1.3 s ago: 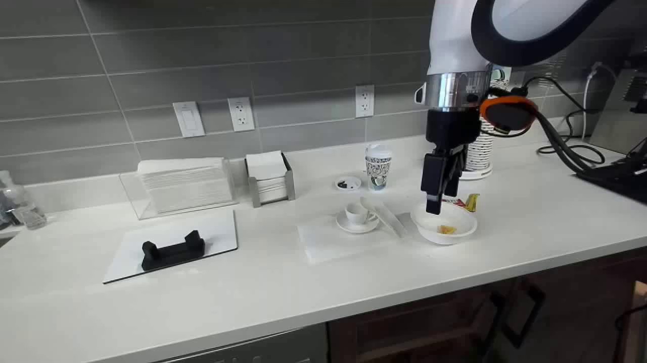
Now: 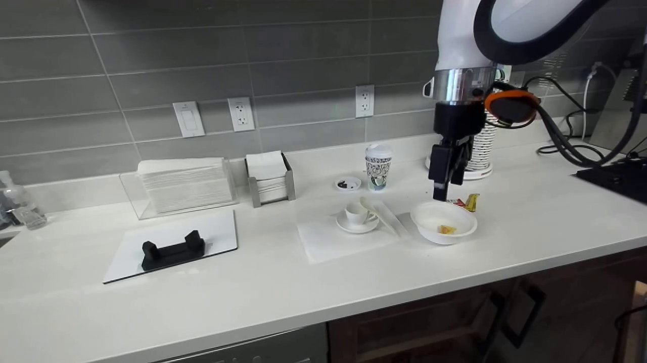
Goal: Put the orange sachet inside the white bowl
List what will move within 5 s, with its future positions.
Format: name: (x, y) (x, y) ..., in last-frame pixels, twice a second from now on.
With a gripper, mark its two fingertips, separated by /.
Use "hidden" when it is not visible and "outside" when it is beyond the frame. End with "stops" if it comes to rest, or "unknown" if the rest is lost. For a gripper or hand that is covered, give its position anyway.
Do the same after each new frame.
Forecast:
gripper: (456, 184)/(440, 199) (473, 147)/(460, 157) (469, 149)/(461, 159) (466, 168)/(463, 181) (467, 177)/(466, 190) (464, 182)/(464, 195) (456, 189)/(459, 201) (452, 191)/(455, 202) (450, 196)/(453, 205) (450, 201)/(451, 203) (449, 199)/(449, 199)

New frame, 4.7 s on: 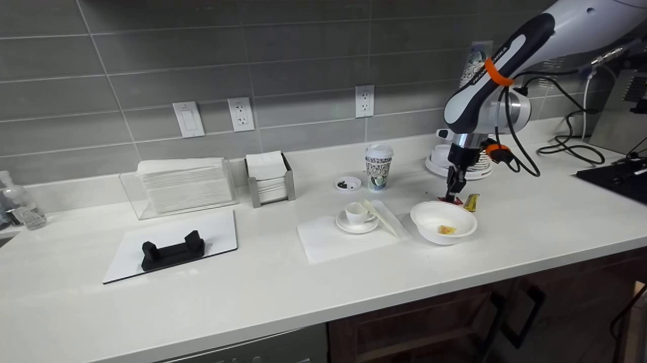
red-orange sachet: (451, 202) (451, 197) (458, 191) (450, 198) (442, 204) (438, 205) (438, 209) (436, 215) (432, 218) (431, 221) (430, 225)
gripper: (450, 201)/(450, 202) (452, 197)/(452, 198) (458, 191)/(458, 191) (449, 196)/(449, 196) (440, 205)/(440, 205) (435, 203)/(435, 203) (436, 209)/(436, 209) (435, 216)/(434, 216) (435, 214)/(431, 219) (448, 189)/(433, 199) (456, 187)/(437, 197)

